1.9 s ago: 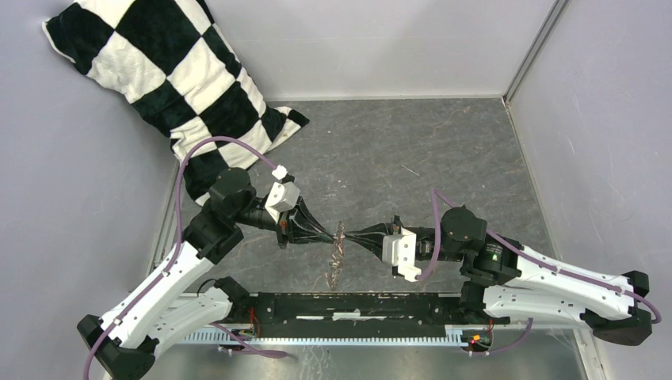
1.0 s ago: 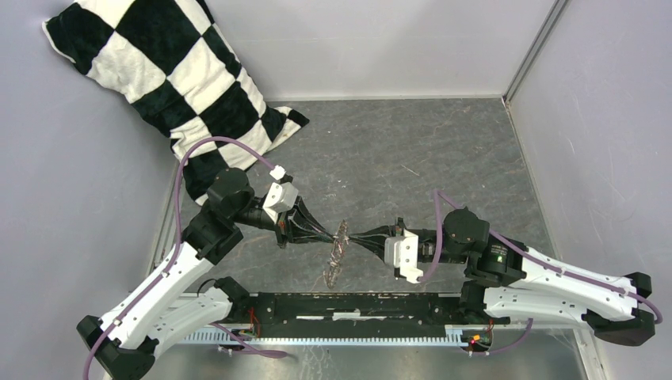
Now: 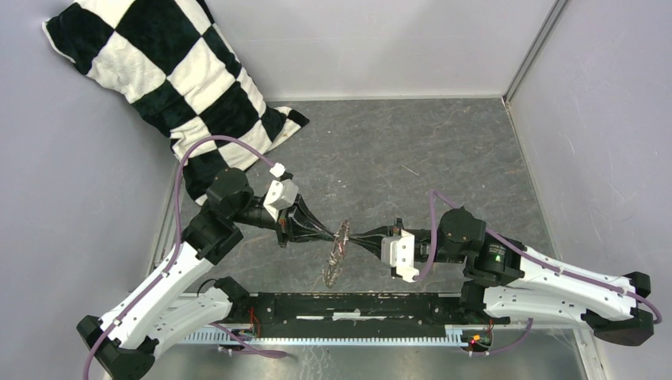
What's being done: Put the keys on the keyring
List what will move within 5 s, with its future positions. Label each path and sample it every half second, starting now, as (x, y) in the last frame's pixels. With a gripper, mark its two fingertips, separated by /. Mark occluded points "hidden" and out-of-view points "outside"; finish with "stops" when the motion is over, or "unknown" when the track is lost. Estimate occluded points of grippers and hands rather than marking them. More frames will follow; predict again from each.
large metal keyring with small rings: (337, 253) (340, 246) (342, 239) (347, 226) (350, 220) (349, 222) (348, 223) (347, 223) (346, 223) (345, 223) (343, 231)
small silver key: (345, 238) (349, 229) (352, 219) (355, 212) (357, 207) (355, 206) (353, 206) (353, 206) (353, 206) (352, 206) (349, 211)
robot's left gripper: (335, 238)/(335, 238) (338, 228)/(338, 228) (340, 221)/(340, 221) (345, 209)/(345, 209) (347, 203)/(347, 203) (345, 203)/(345, 203) (345, 203)/(345, 203) (344, 202)/(344, 202) (344, 202)/(344, 202) (343, 204)/(343, 204) (341, 214)/(341, 214)
robot's right gripper: (348, 238)/(348, 238) (354, 232)/(354, 232) (354, 219)/(354, 219) (364, 211)/(364, 211) (359, 206)/(359, 206) (358, 205)/(358, 205) (354, 207)/(354, 207) (354, 208)/(354, 208) (355, 206)/(355, 206) (354, 208)/(354, 208) (349, 211)/(349, 211)

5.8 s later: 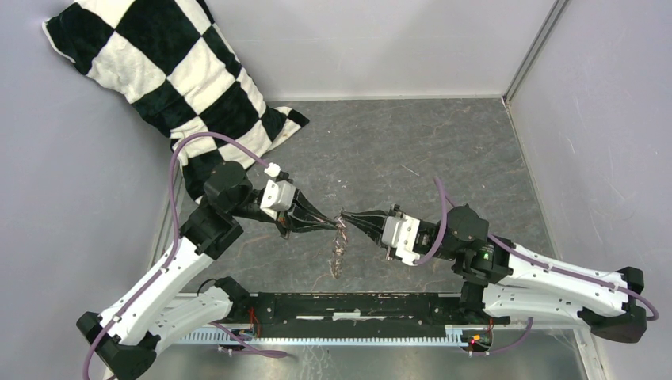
large metal keyring with small rings: (339, 244) (342, 246) (338, 239) (329, 242) (325, 249) (322, 254) (319, 253) (318, 251) stops
robot's left gripper: (338, 227)/(338, 227) (339, 229)/(339, 229) (335, 223)/(335, 223) (320, 222)/(320, 222) (319, 231)/(319, 231) (317, 234)/(317, 234) (315, 233)/(315, 233) (315, 233)/(315, 233) (315, 231)/(315, 231) (313, 232)/(313, 232) (310, 229)/(310, 229)
robot's right gripper: (339, 215)/(339, 215) (332, 218)/(332, 215) (324, 213)/(325, 204) (305, 214)/(302, 196) (302, 224)/(296, 200) (304, 225)/(297, 201) (302, 225)/(295, 201) (308, 222)/(300, 194) (308, 220)/(301, 189) (312, 220)/(304, 187) (322, 204)/(319, 170)

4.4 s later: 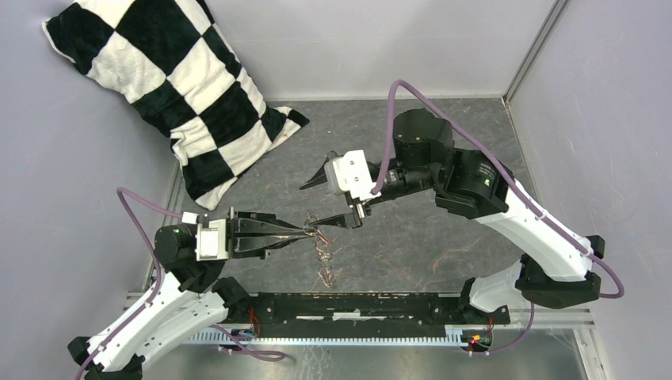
large metal keyring with small rings: (320, 250) (317, 251) (316, 224) (318, 217) (314, 214) (314, 212) (316, 219) (316, 225) stops
robot's left gripper: (313, 231)/(313, 231) (311, 232)/(311, 232) (312, 204)/(312, 204) (312, 194)/(312, 194) (309, 191)/(309, 191) (310, 195)/(310, 195) (308, 197)/(308, 197) (310, 205)/(310, 205) stops
robot's right gripper: (309, 221)/(301, 188) (314, 208)/(309, 174) (326, 202)/(324, 172) (318, 203)/(315, 178) (325, 217)/(322, 199) (320, 218)/(317, 201) (321, 212)/(318, 193) (316, 206)/(313, 187) (323, 202)/(320, 184) (315, 199)/(313, 185) (314, 200)/(311, 186)

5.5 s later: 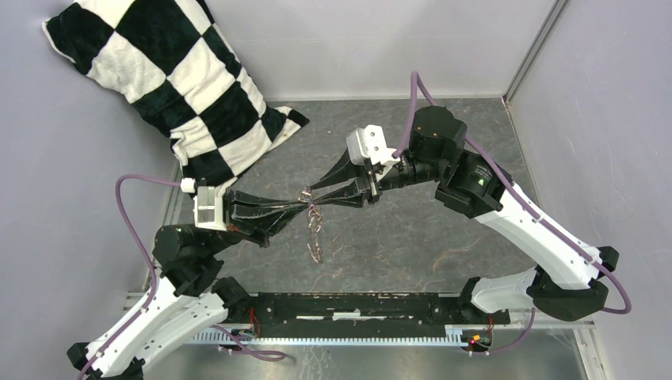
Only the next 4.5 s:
large metal keyring with small rings: (313, 224) (318, 220) (318, 219) (313, 219) (316, 219) (315, 216) (322, 226) (329, 237) stops
robot's left gripper: (308, 201)/(308, 201) (309, 195)/(309, 195) (310, 195)/(310, 195) (310, 194)/(310, 194) (309, 194)/(309, 194) (309, 194)/(309, 194) (303, 195)/(307, 208) (307, 194)/(314, 215) (316, 213)/(318, 229) (314, 211)/(316, 224)
robot's right gripper: (313, 201)/(311, 189) (313, 201)/(310, 187) (314, 193)/(312, 180) (312, 192)/(310, 182) (310, 193)/(309, 186) (310, 191)/(310, 191) (320, 194)/(320, 194) (325, 212)/(325, 212) stops

